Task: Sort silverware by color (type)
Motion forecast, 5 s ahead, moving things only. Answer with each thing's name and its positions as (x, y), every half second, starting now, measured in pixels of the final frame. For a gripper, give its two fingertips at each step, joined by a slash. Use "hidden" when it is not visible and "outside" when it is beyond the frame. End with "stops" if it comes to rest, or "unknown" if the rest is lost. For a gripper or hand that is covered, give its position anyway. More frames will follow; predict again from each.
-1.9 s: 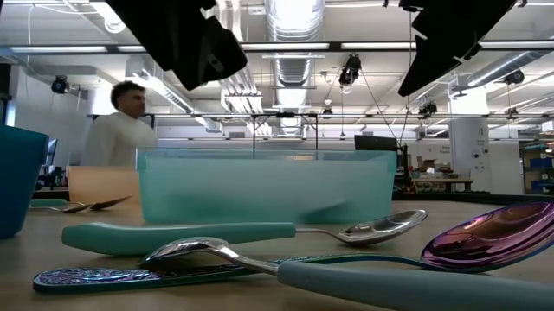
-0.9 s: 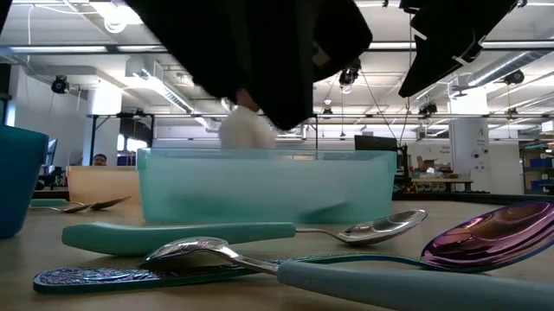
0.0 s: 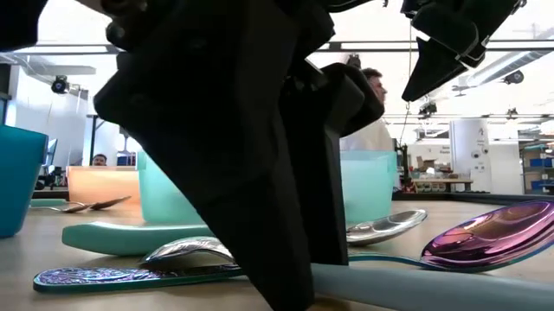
spoon with grey-blue handle: (370, 277) (360, 139) (323, 51) (244, 39) (180, 41) (180, 103) hidden hidden hidden hidden hidden
robot's left gripper: (326, 291)/(298, 308) (295, 280)/(292, 280) (224, 43)/(222, 42) (194, 8)/(192, 7) (177, 41)/(177, 40) (175, 101)/(175, 101) (164, 148)/(164, 149) (165, 161)/(168, 163) (166, 141)/(171, 140) (141, 122)/(144, 118) (73, 140)/(74, 139)
robot's right gripper: (406, 100)/(410, 100) (407, 101)/(411, 100) (419, 119)/(423, 117) (433, 138)/(436, 135) (435, 140)/(439, 138) (438, 143)/(442, 142) stops

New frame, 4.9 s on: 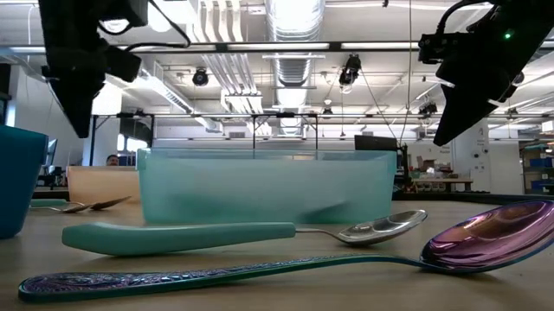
spoon with mint green handle: (66, 203) (66, 203) (66, 203) (83, 192) (149, 143) (216, 94) (282, 43) (331, 36) (325, 37) (317, 61) (308, 85)
robot's left gripper: (83, 137)/(83, 136) (27, 179)/(27, 180) (22, 201)/(23, 203) (25, 212)/(27, 215) (75, 191)/(77, 192) (205, 114)/(207, 113) (285, 36)/(286, 32) (329, 22)/(331, 18) (324, 23)/(326, 19) (275, 69)/(284, 55) (170, 111)/(175, 103)
robot's right gripper: (439, 144)/(443, 142) (443, 148)/(446, 146) (442, 148)/(445, 146) (441, 148)/(444, 146) (439, 147)/(443, 146) (355, 80)/(360, 85) (308, 30)/(312, 43) (309, 40)/(313, 51) (311, 47)/(313, 51) (314, 54)/(316, 58) (306, 123)/(309, 126)

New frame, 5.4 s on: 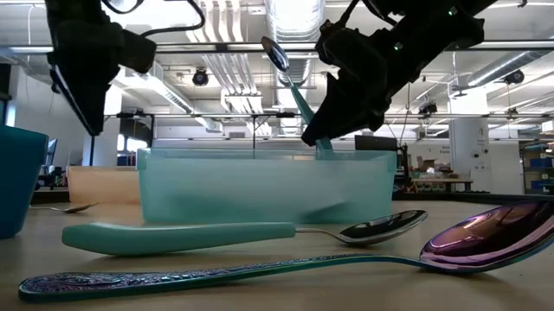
spoon with grey-blue handle: (39, 208) (39, 208) (38, 208) (36, 208) (33, 208) (35, 207) (81, 188) (157, 151) (185, 127) (179, 129) (169, 143)
robot's left gripper: (95, 133)/(98, 130) (82, 134)/(84, 131) (46, 153)/(46, 153) (20, 187)/(22, 189) outside outside (104, 182)/(104, 183) (167, 149)/(167, 149) (193, 118)/(194, 118) (181, 124)/(182, 124) (168, 146)/(171, 147)
robot's right gripper: (307, 141)/(309, 143) (306, 140)/(312, 145) (315, 116)/(321, 124) (328, 98)/(333, 106) (333, 102)/(337, 110) (335, 105)/(339, 112) (335, 104)/(339, 111) (334, 103)/(339, 111) (315, 95)/(322, 104) (315, 101)/(323, 110) (321, 108)/(328, 115)

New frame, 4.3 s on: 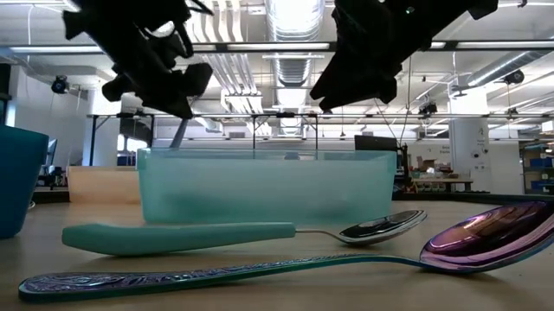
spoon with grey-blue handle: (185, 121) (171, 140) hidden hidden hidden hidden hidden hidden hidden hidden hidden
robot's left gripper: (188, 117)/(188, 117) (171, 138)/(172, 138) (166, 146)/(173, 149) (216, 135)/(227, 132) (252, 82)/(261, 72) (253, 69)/(262, 59) (239, 48)/(249, 39) (234, 46)/(244, 39) (232, 47)/(242, 41) (232, 48)/(242, 41) (231, 52)/(241, 46)
robot's right gripper: (314, 99)/(321, 108) (316, 102)/(324, 111) (323, 116)/(330, 120) (328, 132)/(333, 130) (324, 154)/(326, 152) (312, 182)/(316, 179) (308, 197)/(312, 193) (305, 183)/(308, 181) (307, 189)/(310, 188) (308, 209)/(311, 208) (310, 203)/(310, 203)

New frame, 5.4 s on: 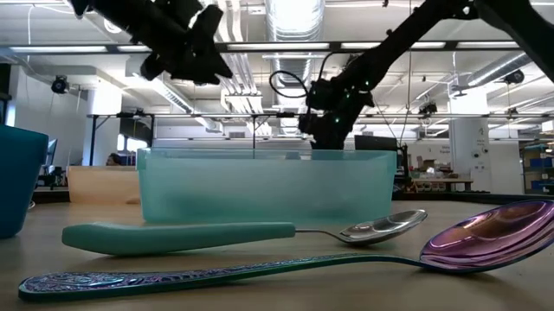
spoon with mint green handle: hidden hidden (277, 80) (279, 76) (280, 73) (284, 94) (285, 139) (276, 200) (273, 212) stops
robot's left gripper: (220, 82)/(230, 77) (240, 117)/(251, 114) (250, 90)/(260, 83) (259, 51)/(268, 43) (269, 45)/(271, 41) (281, 74)/(283, 70) (284, 109)/(286, 103) (277, 119)/(284, 103) (263, 101)/(270, 88) (255, 106)/(262, 94) (247, 112)/(255, 102)
robot's right gripper: (309, 173)/(309, 173) (294, 118)/(294, 118) (280, 71)/(279, 72) (280, 70)/(280, 70) (287, 71)/(286, 73) (323, 68)/(320, 80) (329, 71)/(326, 83) (337, 86)/(333, 97) (330, 119)/(328, 123) (312, 163)/(314, 163) (304, 180)/(306, 179)

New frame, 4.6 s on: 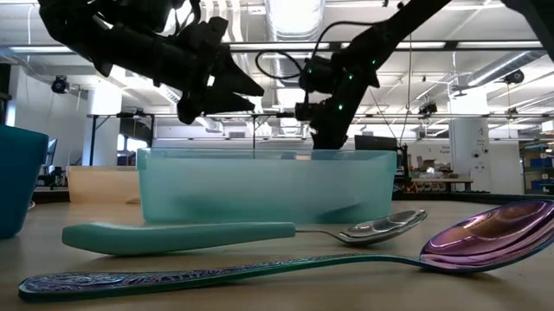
iridescent purple spoon: hidden hidden hidden hidden hidden (273, 120) (269, 109) (264, 90) (258, 73) (256, 70) (254, 66)
robot's left gripper: (254, 107)/(262, 95) (246, 112)/(254, 102) (244, 112)/(253, 103) (243, 113)/(252, 104) (243, 114)/(252, 105) (240, 127)/(251, 120) (251, 104)/(262, 100) (249, 78)/(258, 73) (244, 75)/(254, 70) (243, 68)/(251, 63) (250, 59)/(250, 59)
robot's right gripper: (312, 169)/(313, 169) (304, 181)/(306, 179) (304, 197)/(306, 195) (302, 204)/(303, 203) (309, 198)/(309, 198) (289, 142)/(289, 142) (270, 100)/(270, 100) (267, 89)/(267, 90) (262, 73)/(262, 74) (259, 70)/(259, 70) (259, 69)/(259, 70)

